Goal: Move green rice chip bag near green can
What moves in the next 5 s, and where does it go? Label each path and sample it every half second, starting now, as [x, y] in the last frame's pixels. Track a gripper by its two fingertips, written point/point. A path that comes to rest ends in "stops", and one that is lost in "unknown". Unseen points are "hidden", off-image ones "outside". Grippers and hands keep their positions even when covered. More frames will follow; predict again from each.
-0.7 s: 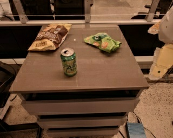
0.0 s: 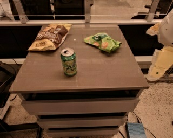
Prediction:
green rice chip bag: [103, 42] [103, 42] [103, 42] [103, 42] [102, 41] [99, 39] [98, 39] [97, 40] [96, 43] [96, 48] [94, 57]
green soda can: [69, 62] [69, 62] [69, 62] [69, 62] [69, 62] [69, 62] [69, 62] [69, 62] [69, 62] [69, 62] [66, 66]
robot gripper: [147, 33]/[149, 79] [132, 30]/[133, 71] [120, 27]/[120, 64] [111, 27]/[110, 58] [106, 31]/[105, 55] [106, 34]/[106, 48] [106, 34]/[105, 45] [105, 34]/[105, 44] [106, 36]/[106, 47] [106, 41]/[106, 54] [104, 50]/[105, 64]

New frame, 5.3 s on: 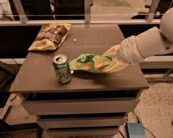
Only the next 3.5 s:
green rice chip bag: [92, 63] [90, 67] [88, 68] stops
green soda can: [62, 69] [60, 71] [59, 71] stops
robot gripper: [102, 56]/[103, 71] [99, 61]/[100, 76] [97, 65]/[98, 81] [96, 65]/[97, 81] [95, 66]/[96, 84] [101, 55]/[104, 92] [113, 47]/[115, 87] [135, 36]/[135, 73]

